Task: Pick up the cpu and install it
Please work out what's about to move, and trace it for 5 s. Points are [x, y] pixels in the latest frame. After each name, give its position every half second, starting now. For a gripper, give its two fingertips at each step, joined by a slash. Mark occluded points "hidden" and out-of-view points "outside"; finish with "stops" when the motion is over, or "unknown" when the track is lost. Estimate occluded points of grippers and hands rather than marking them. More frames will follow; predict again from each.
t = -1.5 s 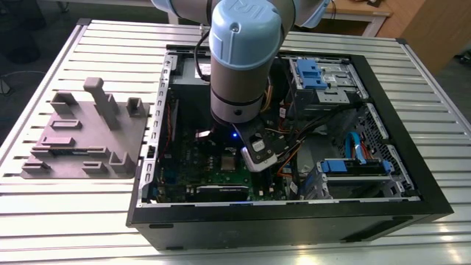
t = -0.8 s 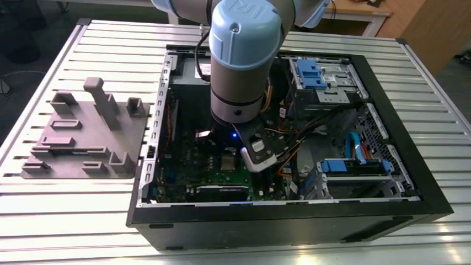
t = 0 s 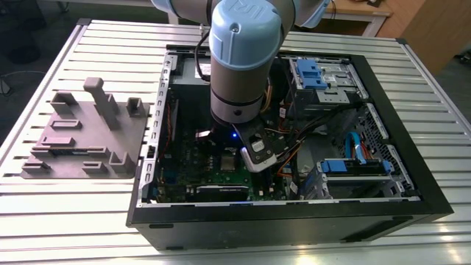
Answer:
gripper: [240, 164]/[224, 164] [242, 164]/[223, 164] [242, 162]/[223, 163] [240, 160]/[225, 160] [235, 159]/[230, 159] stops

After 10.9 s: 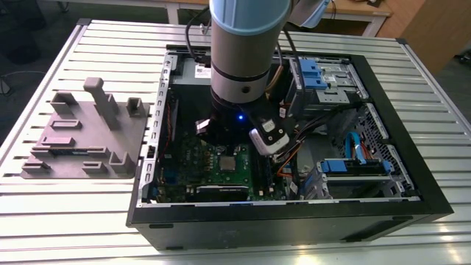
gripper: [233, 154]/[233, 154] [233, 154]/[233, 154] [233, 154]/[233, 154] [233, 154]/[233, 154] [233, 154]/[233, 154] [233, 154]/[233, 154] [237, 154]/[237, 154] [239, 154]/[239, 154] [238, 147]/[238, 148] stops

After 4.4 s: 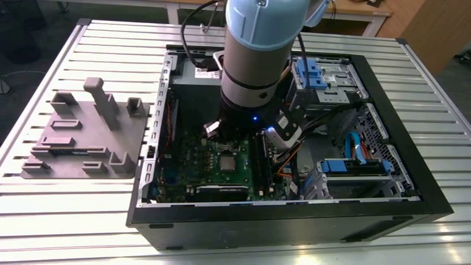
gripper: [238, 147]/[238, 147] [239, 147]/[239, 147] [243, 147]/[243, 147] [245, 142]/[245, 143] [244, 143]/[244, 143] [244, 143]/[244, 143] [246, 142]/[246, 142] [248, 140]/[248, 140] [249, 138]/[249, 138] stops

